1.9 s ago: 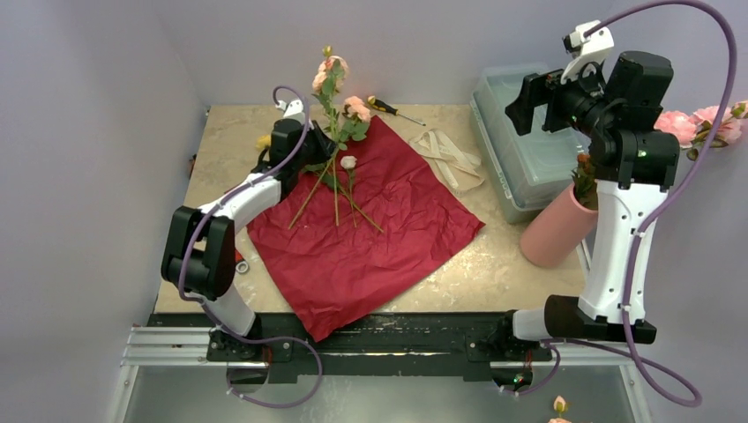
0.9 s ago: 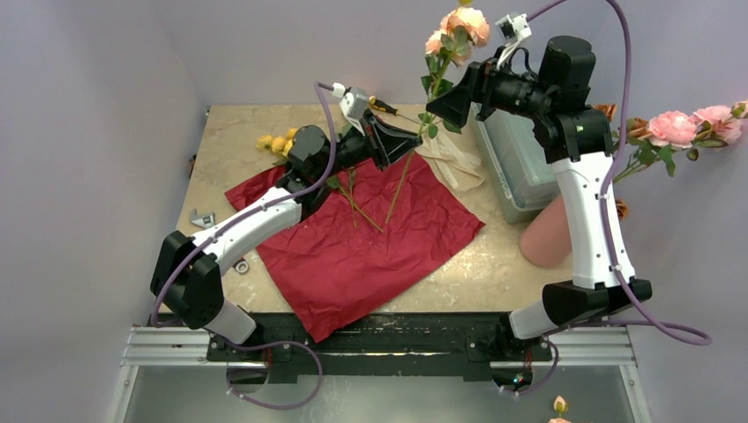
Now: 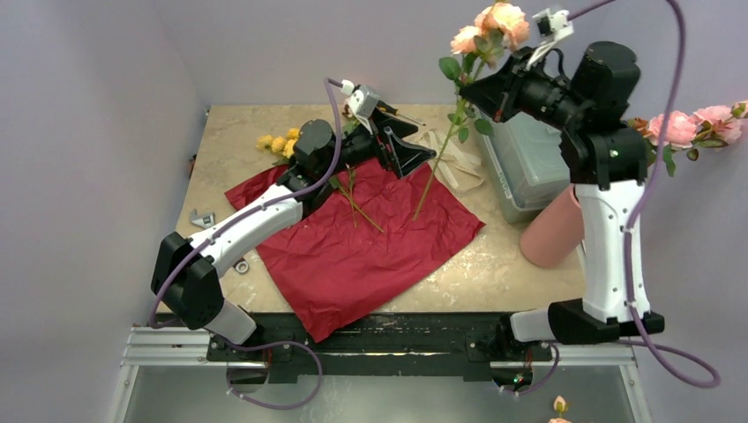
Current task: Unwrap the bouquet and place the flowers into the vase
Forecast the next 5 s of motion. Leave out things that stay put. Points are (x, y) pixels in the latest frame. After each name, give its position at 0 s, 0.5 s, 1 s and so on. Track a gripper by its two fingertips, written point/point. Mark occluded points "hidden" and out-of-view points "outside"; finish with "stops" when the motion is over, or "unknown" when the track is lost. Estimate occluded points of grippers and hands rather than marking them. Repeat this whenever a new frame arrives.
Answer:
peach-pink rose spray: (470, 89) (599, 82) (678, 85) (696, 91) (672, 97) (653, 133) (639, 146) (624, 162) (611, 181) (606, 193) (604, 193)
robot's left gripper: (416, 127)/(434, 150) (405, 129)/(426, 148) (401, 130)/(422, 149) (394, 127)/(416, 144) (380, 122)/(404, 137) (373, 125)/(397, 137) (358, 135)/(384, 139) (347, 143)/(374, 142) (336, 151)/(364, 147) (332, 158)/(360, 153) (328, 157)/(355, 152)
robot's right gripper: (464, 87)/(465, 87) (587, 84)/(589, 84) (662, 98)/(665, 98) (695, 101)/(698, 102) (659, 105)/(661, 105) (639, 143)/(640, 143) (619, 144)/(630, 148) (607, 148)/(647, 165) (592, 177)/(647, 193) (615, 133)/(687, 141) (572, 99)/(626, 93)

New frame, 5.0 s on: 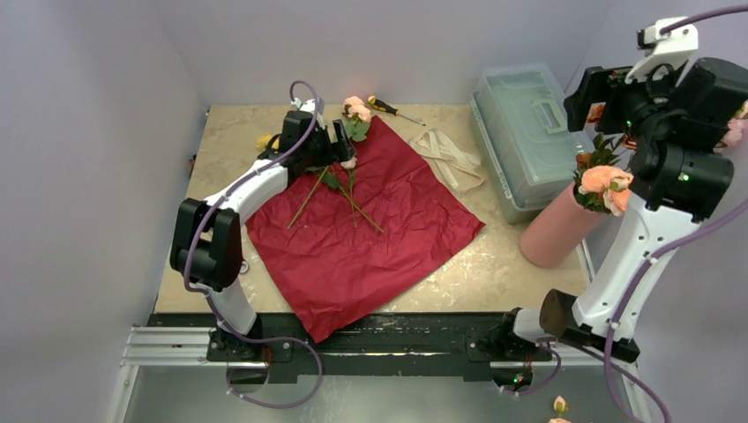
peach-orange rose spray with bud: (334, 152) (334, 152) (334, 152) (336, 144) (341, 114) (371, 85) (420, 88) (432, 83) (456, 77) (534, 62) (570, 72)
robot's left gripper: (327, 156)/(354, 152) (331, 153)/(340, 154) (330, 158)/(338, 159) (334, 158)/(335, 158) (338, 123)/(340, 123) (371, 104)/(372, 104) (409, 125)/(409, 126) (415, 130)/(416, 131) (406, 121)/(416, 142) (393, 128)/(406, 144) (390, 136)/(403, 153)
robot's right gripper: (566, 99)/(618, 92) (500, 102)/(542, 87) (487, 112)/(526, 97) (486, 112)/(525, 97) (471, 107)/(507, 91) (444, 103)/(472, 87) (423, 92)/(442, 76) (429, 81)/(430, 80) (452, 78)/(453, 77) (523, 73)/(524, 72) (578, 79)/(579, 78)

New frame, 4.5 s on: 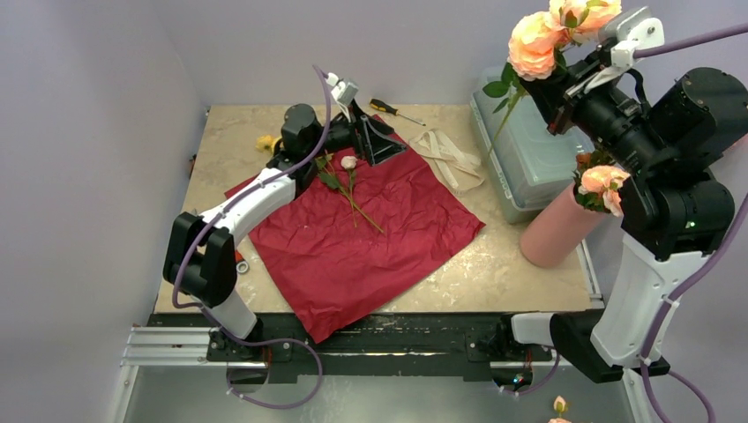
peach-orange rose spray with bud: (540, 61) (572, 73) (605, 86) (631, 98) (629, 111) (627, 123) (611, 137) (602, 146) stops
robot's left gripper: (393, 130)/(405, 146) (390, 136)/(403, 153) (392, 138)/(405, 155) (392, 143)/(405, 159) (391, 145)/(404, 162) (391, 146)/(404, 163) (390, 146)/(404, 162) (387, 148)/(402, 162) (381, 150)/(398, 160) (378, 152)/(396, 159) (372, 152)/(392, 158)
robot's right gripper: (526, 73)/(527, 72) (580, 80)/(582, 79) (598, 91)/(600, 91) (612, 105)/(615, 104) (623, 119)/(625, 118) (623, 118)/(625, 118) (596, 135)/(597, 135) (599, 149)/(600, 149) (591, 159)/(595, 159) (575, 163)/(622, 167) (554, 168)/(609, 165)

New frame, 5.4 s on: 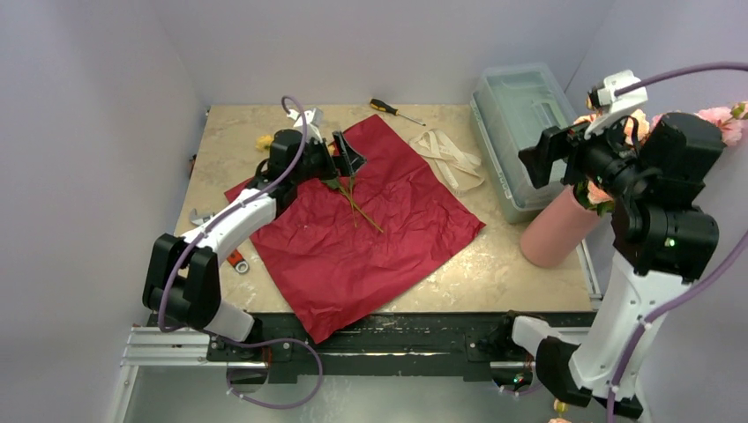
small white rose: (352, 187) (352, 187) (352, 187) (352, 187) (362, 165) (389, 133) (407, 149) (412, 152) (423, 156) (478, 152) (551, 155)
robot's left gripper: (339, 163)/(365, 160) (319, 166)/(336, 161) (349, 173)/(361, 172) (345, 179)/(357, 179) (358, 166)/(359, 166) (394, 121)/(395, 121) (415, 139)/(415, 140) (422, 141)/(422, 142) (425, 139)/(425, 142) (412, 136)/(417, 154) (407, 135)/(414, 154)
robot's right gripper: (522, 149)/(568, 132) (464, 132)/(497, 107) (450, 135)/(481, 111) (451, 133)/(484, 110) (443, 139)/(474, 120) (429, 134)/(449, 119) (416, 130)/(427, 121) (415, 126)/(419, 122) (417, 127)/(417, 127) (460, 123)/(461, 122) (571, 127)/(573, 126)

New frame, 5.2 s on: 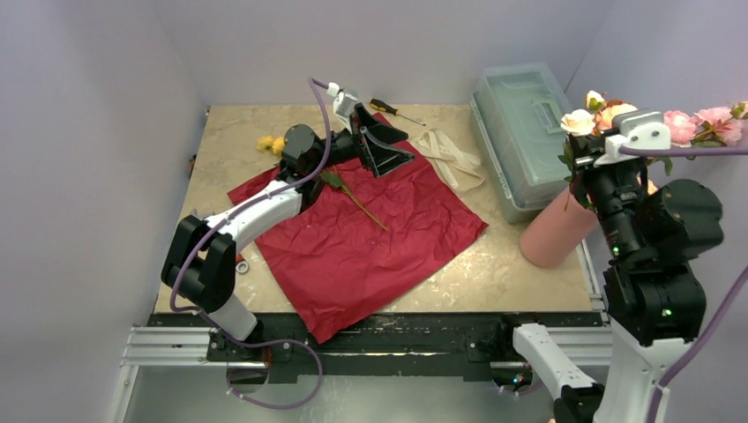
peach-pink rose spray: (623, 195) (623, 195) (623, 195) (623, 196) (623, 197) (625, 198) (629, 200) (634, 201) (638, 201) (638, 200) (628, 198)
peach-orange rose spray with bud: (608, 143) (608, 143) (609, 143) (612, 143) (615, 143) (618, 143) (621, 144) (624, 145) (624, 146) (619, 146) (607, 143)
robot's left gripper: (407, 135)/(414, 154) (406, 135)/(413, 155) (400, 130)/(408, 149) (393, 125)/(401, 143) (389, 125)/(398, 142) (385, 128)/(394, 143) (379, 131)/(390, 141) (375, 137)/(389, 144) (367, 145)/(385, 146) (359, 154)/(379, 151) (349, 160)/(371, 156)
robot's right gripper: (575, 129)/(577, 129) (577, 122)/(579, 121) (579, 115)/(580, 115) (567, 126)/(569, 126) (572, 137)/(574, 136) (585, 152)/(587, 151) (580, 163)/(585, 163) (562, 164)/(596, 161) (549, 178)/(589, 171) (547, 196)/(582, 187) (527, 200)/(557, 185)

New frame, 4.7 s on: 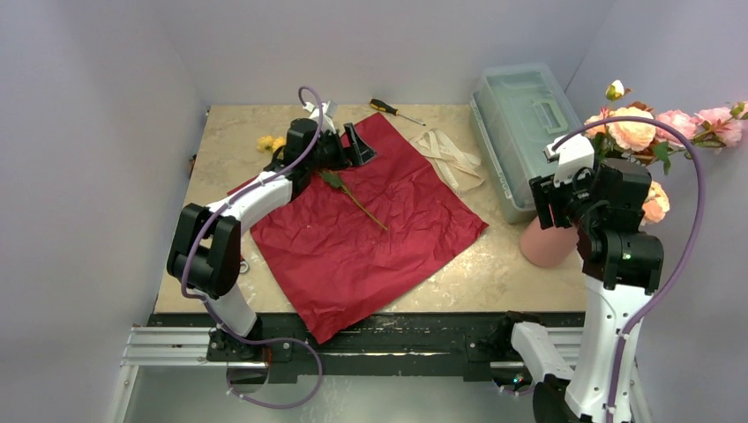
peach-orange rose spray with bud: (617, 145) (597, 141) (591, 138) stops
yellow flower stem: (320, 171) (320, 171) (320, 171) (320, 171) (320, 171) (321, 169) (329, 163) (353, 135) (369, 105) (384, 96) (393, 100)
robot's left gripper: (353, 157)/(375, 153) (346, 163)/(368, 158) (344, 164)/(366, 159) (330, 165)/(348, 158) (320, 175)/(336, 169) (324, 173)/(334, 169) (331, 164)/(332, 163) (352, 127)/(353, 127) (367, 125)/(368, 126) (377, 117)/(377, 118) (385, 123)/(385, 124)
robot's right gripper: (540, 202)/(573, 190) (520, 184)/(549, 168) (508, 180)/(535, 162) (479, 188)/(499, 170) (466, 179)/(485, 161) (466, 177)/(486, 158) (461, 166)/(481, 150) (443, 150)/(461, 140) (421, 131)/(439, 125) (402, 108)/(412, 104) (400, 94)/(402, 89)

